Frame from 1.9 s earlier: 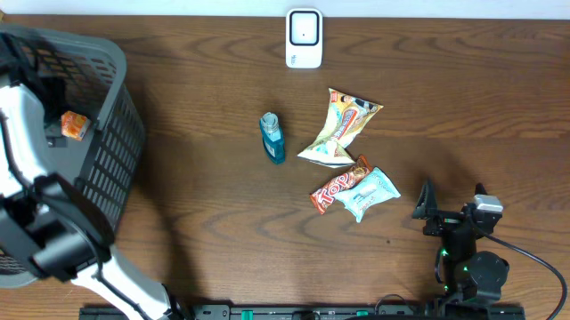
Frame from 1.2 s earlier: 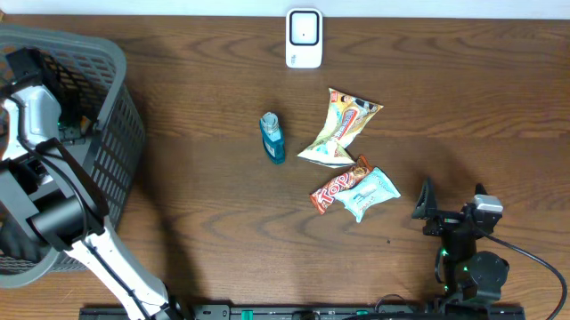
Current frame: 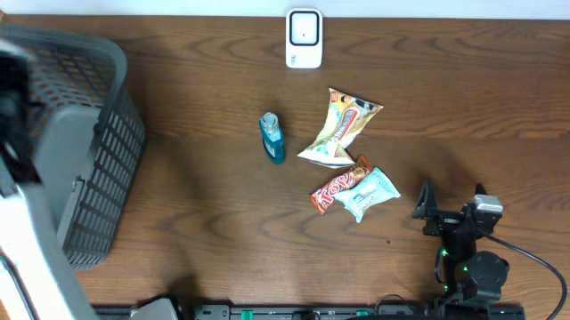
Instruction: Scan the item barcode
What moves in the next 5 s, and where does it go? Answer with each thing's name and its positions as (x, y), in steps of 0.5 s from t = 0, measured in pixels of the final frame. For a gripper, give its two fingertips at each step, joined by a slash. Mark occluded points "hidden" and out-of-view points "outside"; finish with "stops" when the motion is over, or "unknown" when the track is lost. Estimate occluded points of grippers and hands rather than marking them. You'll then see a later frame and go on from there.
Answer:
robot's left gripper: (8, 68)/(8, 63) (182, 124)/(186, 121) (255, 178)/(258, 176) (260, 200)/(274, 188) (214, 158)/(254, 132) (86, 50)/(159, 28) (53, 85)/(137, 75) (81, 146)/(164, 162) (60, 214)/(146, 238) (49, 254)/(137, 275) (13, 255)/(110, 257)
robot's right gripper: (428, 178)/(476, 184) (428, 178)/(476, 184) (428, 178)/(476, 184) (428, 178)/(476, 184) (428, 178)/(476, 184) (428, 178)/(476, 184) (428, 178)/(476, 184) (428, 178)/(475, 184) (406, 182)/(439, 186) (377, 199)/(399, 195) (375, 201)/(397, 191)

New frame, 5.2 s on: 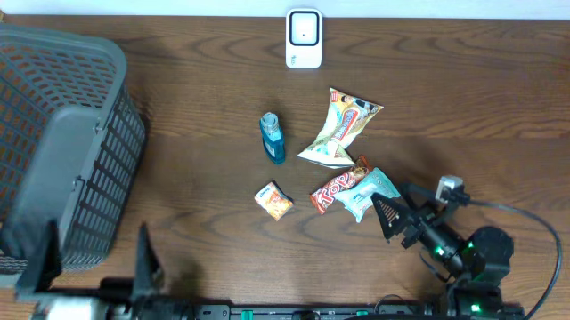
teal mouthwash bottle: (272, 138) (272, 138) (272, 138) (272, 138) (273, 139) (277, 141) (290, 136) (295, 147) (303, 145) hidden hidden
robot's left gripper: (53, 219)/(137, 221) (112, 186)/(176, 189) (129, 183)/(188, 188) (132, 186)/(190, 191) stops
robot's right gripper: (374, 195)/(399, 185) (307, 152)/(348, 141) (253, 102)/(296, 87) (245, 128)/(279, 113) (260, 126)/(270, 121) (264, 125)/(276, 120) (284, 116)/(290, 112) (297, 131)/(297, 128) (299, 130)/(302, 128) (306, 72)/(318, 66) (329, 37)/(342, 32)

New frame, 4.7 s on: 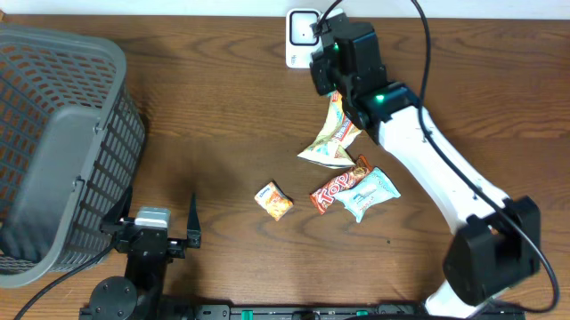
teal mouthwash bottle: hidden hidden hidden (315, 25) (372, 37) hidden hidden hidden (565, 187) stops
robot's right gripper: (318, 52)/(332, 47) (323, 14)/(336, 9) (294, 5)/(303, 0) (296, 11)/(302, 4) (372, 15)/(381, 6) (527, 64)/(541, 61) outside outside (465, 26)/(507, 49) (344, 96)/(344, 96) (344, 142)/(344, 142)

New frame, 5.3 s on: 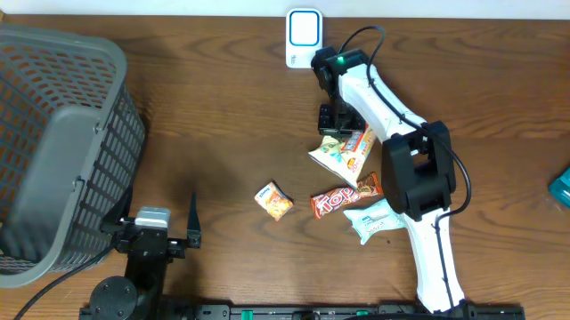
yellow and white snack bag: (351, 142) (341, 129) (345, 128) (346, 128) (310, 132) (268, 140) (279, 145) (282, 137) (287, 136) (291, 134) (301, 128)
robot's right gripper: (341, 138)/(341, 138) (315, 104)/(346, 104) (308, 131)/(343, 127) (337, 140)/(337, 140) (275, 146)/(275, 146) (268, 136)/(268, 136) (277, 152)/(283, 152) (279, 135)/(302, 130) (269, 135)/(294, 124) (296, 141)/(297, 141) (309, 126)/(309, 126)

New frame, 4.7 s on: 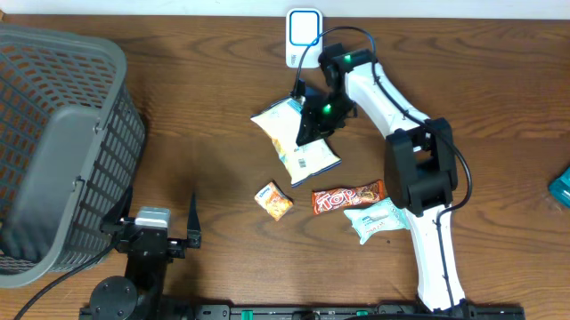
yellow and white snack bag: (296, 137) (305, 122) (314, 106) (308, 115) (297, 130) (292, 109) (290, 110) (289, 110) (284, 103) (265, 64) (301, 4)
robot's right gripper: (301, 142)/(301, 142) (313, 104)/(313, 104) (324, 112)/(324, 112) (301, 136)/(301, 136) (304, 137)/(304, 137) (294, 114)/(294, 113) (296, 119)/(296, 119) (296, 119)/(296, 119) (290, 111)/(290, 111) (276, 63)/(276, 63) outside

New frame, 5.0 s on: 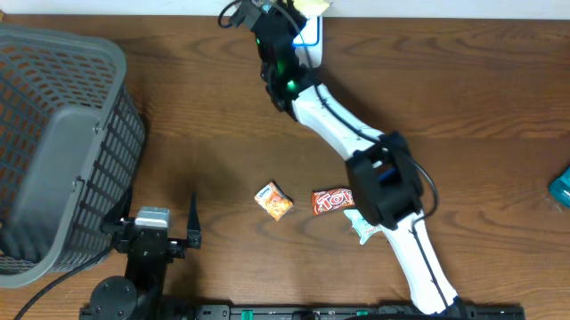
small orange packet: (273, 201) (273, 201) (273, 201) (273, 201) (273, 201) (273, 201) (273, 201) (273, 201) (272, 201) (266, 195) (264, 190)
yellow and white snack bag: (301, 4) (296, 22) (316, 33) (424, 13) hidden (563, 123) hidden (563, 123) stops
robot's right gripper: outside (288, 30)/(288, 30) (311, 36)/(311, 36) (509, 37)/(510, 37) outside (516, 37)/(568, 44) (320, 105)/(348, 104) (274, 183)/(298, 187) (271, 199)/(297, 210) (271, 205)/(282, 210) (263, 195)/(290, 208)

